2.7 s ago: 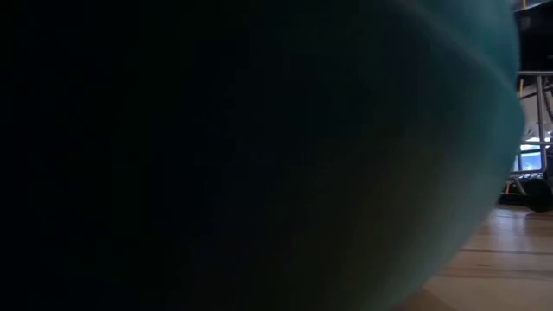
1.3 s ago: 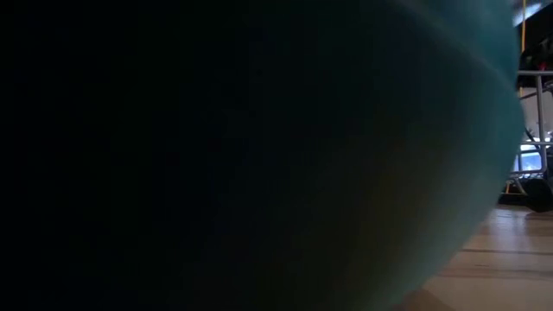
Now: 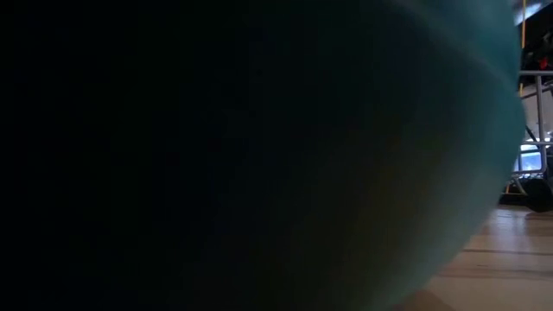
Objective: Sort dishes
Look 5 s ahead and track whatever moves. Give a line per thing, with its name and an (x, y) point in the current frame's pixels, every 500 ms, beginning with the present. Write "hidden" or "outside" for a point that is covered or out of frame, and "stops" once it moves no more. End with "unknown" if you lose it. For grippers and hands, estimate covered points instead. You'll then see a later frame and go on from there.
teal bowl: (247, 130) (275, 143) stops

